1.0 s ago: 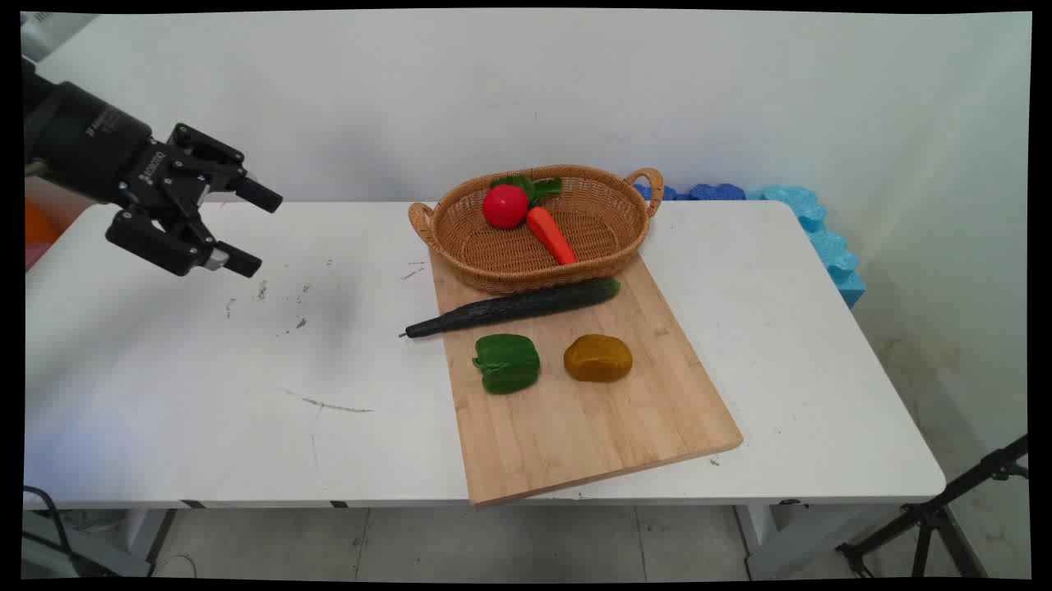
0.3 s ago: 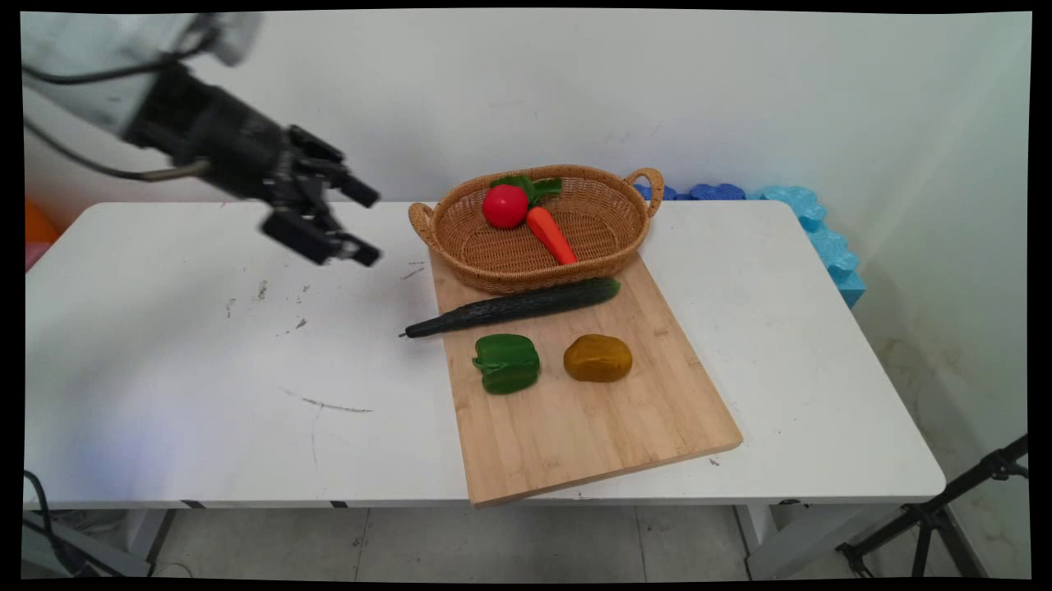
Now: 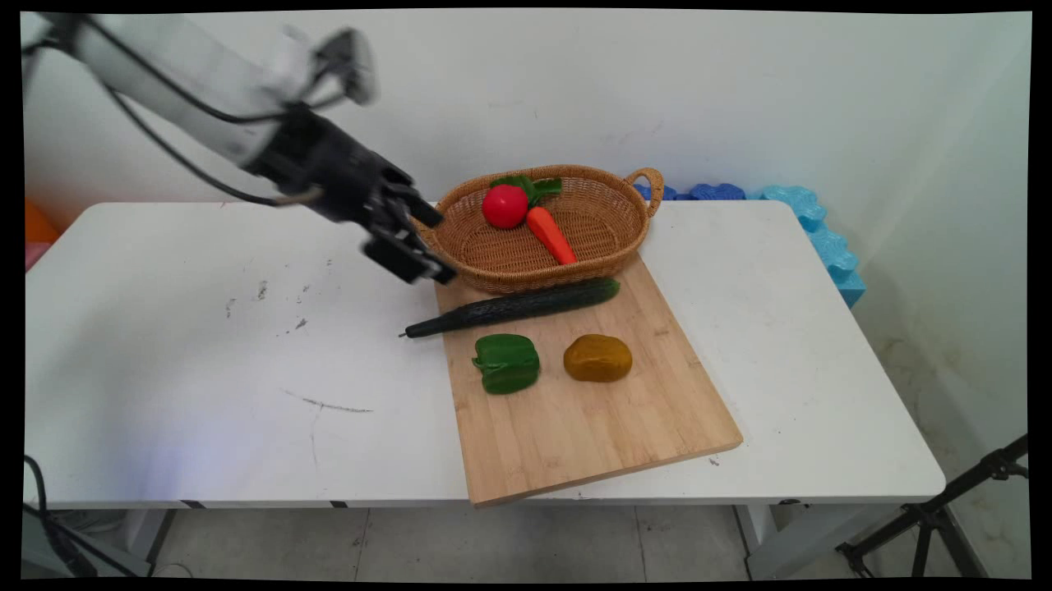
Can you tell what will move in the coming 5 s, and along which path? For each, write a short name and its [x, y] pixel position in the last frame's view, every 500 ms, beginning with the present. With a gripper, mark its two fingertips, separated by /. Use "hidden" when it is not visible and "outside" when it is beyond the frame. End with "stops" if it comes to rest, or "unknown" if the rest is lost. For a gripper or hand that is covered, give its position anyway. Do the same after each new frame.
yellow-brown potato: [598, 358] [598, 358] [598, 358] [598, 358] [598, 358] [606, 330] [607, 259] [589, 205] [571, 185] [566, 188] [570, 203]
robot gripper: [452, 277]/[441, 220] [528, 317]/[515, 263] [580, 346]/[567, 297] [599, 366]/[589, 316] [604, 368]/[597, 333] [612, 339]/[606, 308] [613, 265]/[607, 240] [596, 209]/[591, 189] [579, 187]/[574, 169] [574, 191]/[569, 172] [579, 202]/[570, 177]

